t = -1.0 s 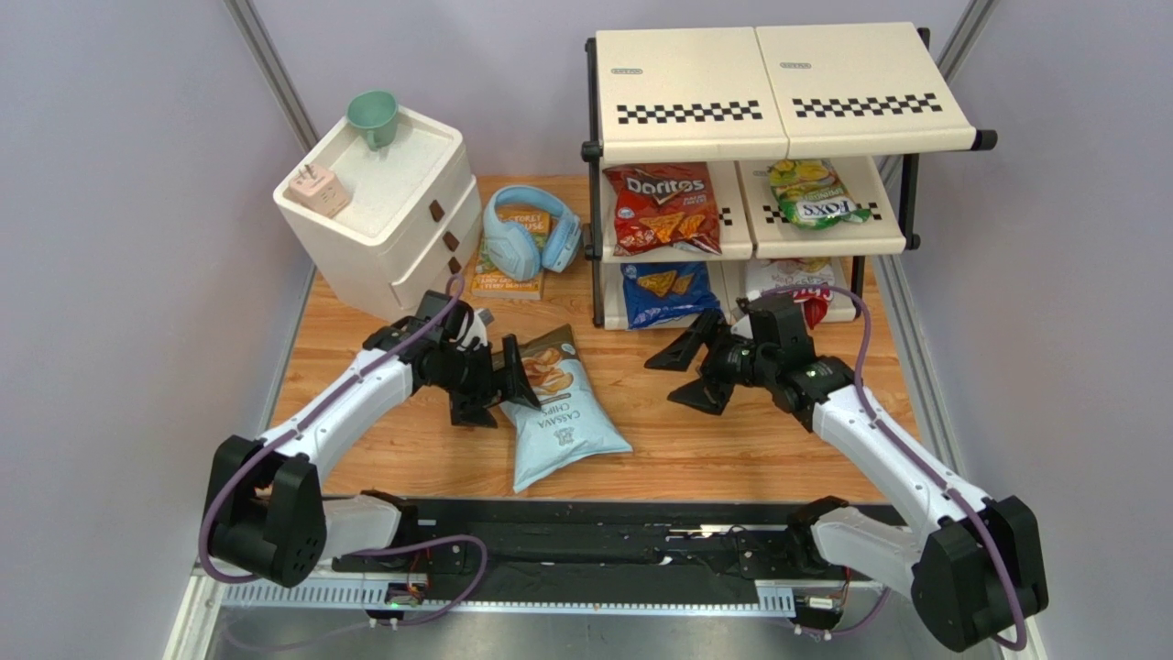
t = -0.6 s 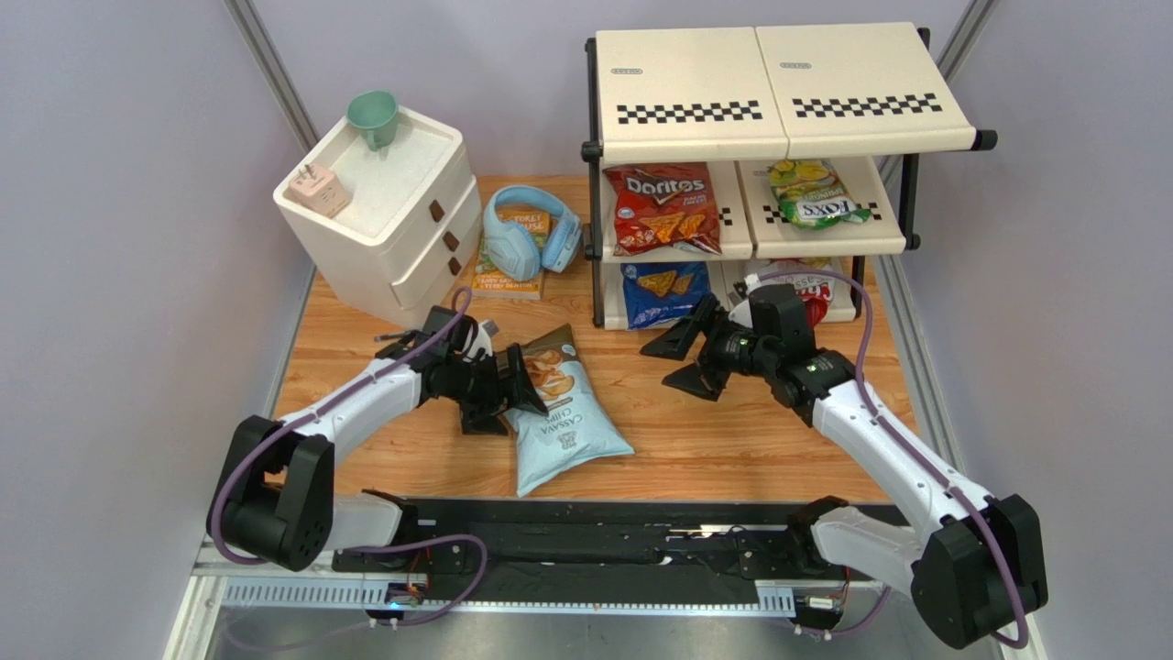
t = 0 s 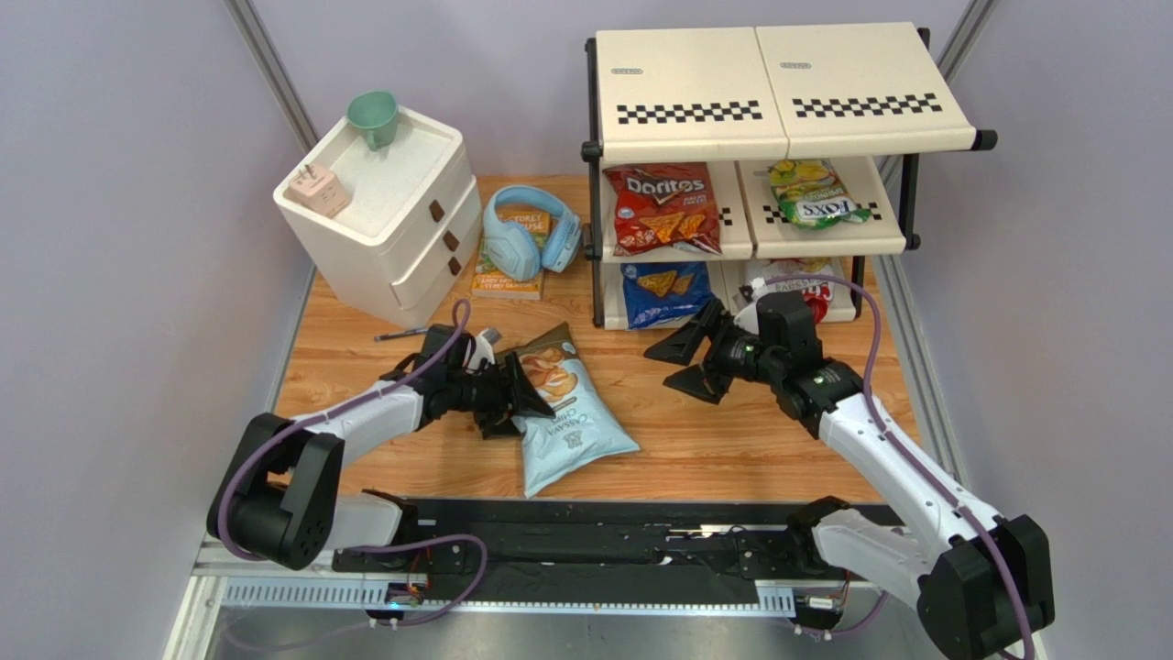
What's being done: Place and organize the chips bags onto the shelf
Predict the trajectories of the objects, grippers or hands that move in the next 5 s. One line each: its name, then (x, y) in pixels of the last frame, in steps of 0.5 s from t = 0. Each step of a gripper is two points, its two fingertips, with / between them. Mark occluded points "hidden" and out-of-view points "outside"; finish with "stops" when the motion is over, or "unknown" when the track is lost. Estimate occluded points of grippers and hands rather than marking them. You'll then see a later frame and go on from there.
light blue cassava chips bag: (566, 411) (570, 393) (575, 385) (574, 384) (573, 383) (571, 383) (568, 381) (573, 380) (602, 396) (588, 365) (573, 262)
robot's left gripper: (529, 430)/(552, 413) (544, 402)/(552, 394) (559, 394)/(566, 385) (559, 392)/(565, 385) (560, 394)/(564, 389) (562, 399)/(566, 395) (558, 403)/(561, 401) (531, 411)/(548, 398) (483, 412)/(502, 396) (483, 422)/(501, 407) (484, 425)/(502, 410)
robot's right gripper: (645, 352)/(663, 379) (650, 382)/(668, 412) (619, 407)/(643, 437) (578, 396)/(601, 424) (573, 400)/(597, 429) (576, 395)/(602, 424) (573, 389)/(592, 412) (572, 389)/(576, 394) (616, 414)/(629, 414) (617, 380)/(629, 374) (609, 313)/(619, 305)

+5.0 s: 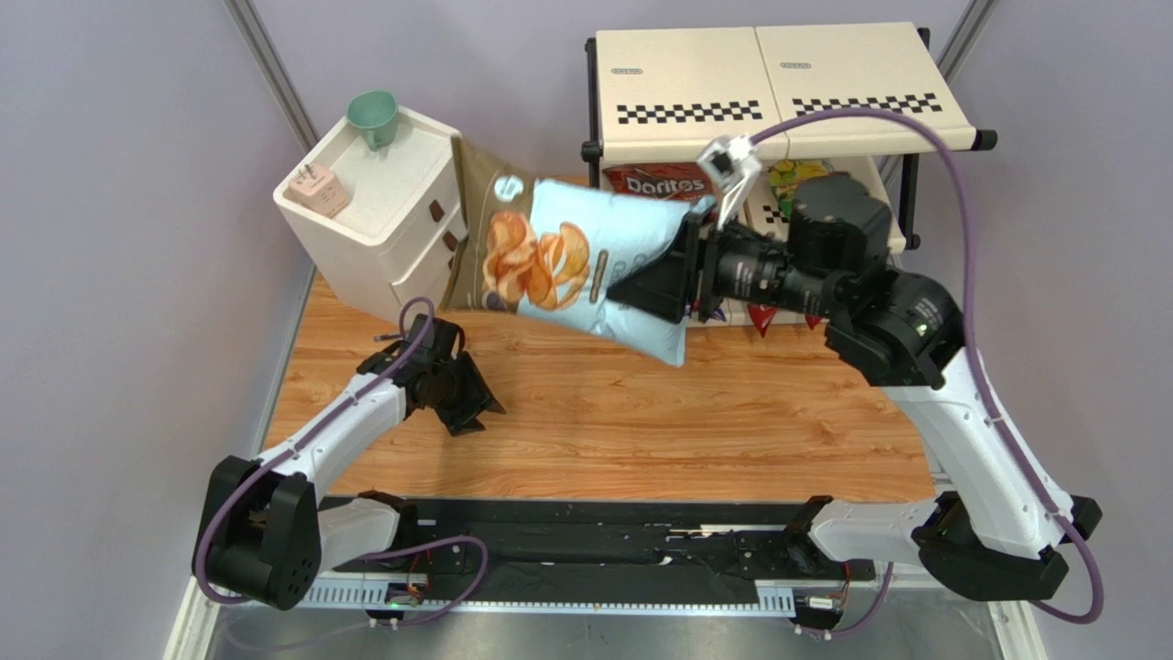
light blue cassava chips bag: (572, 253) (675, 109) (810, 41) (850, 45) (849, 55) (859, 60) (874, 62) (878, 60) (867, 57) stops
robot's left gripper: (484, 425)/(502, 411) (487, 425)/(504, 413) (493, 423)/(507, 413) (497, 411)/(512, 402) (496, 401)/(511, 393) (496, 401)/(511, 392) (496, 405)/(511, 396) (496, 413)/(511, 404) (494, 424)/(508, 415) (495, 425)/(513, 414) (495, 405)/(517, 393)
robot's right gripper: (617, 286)/(628, 279) (721, 131)/(734, 134) (816, 65)/(823, 77) (863, 63)/(864, 79) (876, 65)/(868, 103) (897, 81)/(888, 108) (894, 103)/(893, 104) (899, 105)/(898, 108) (895, 79)/(880, 114) (928, 77)/(907, 124) (846, 228)/(844, 270)

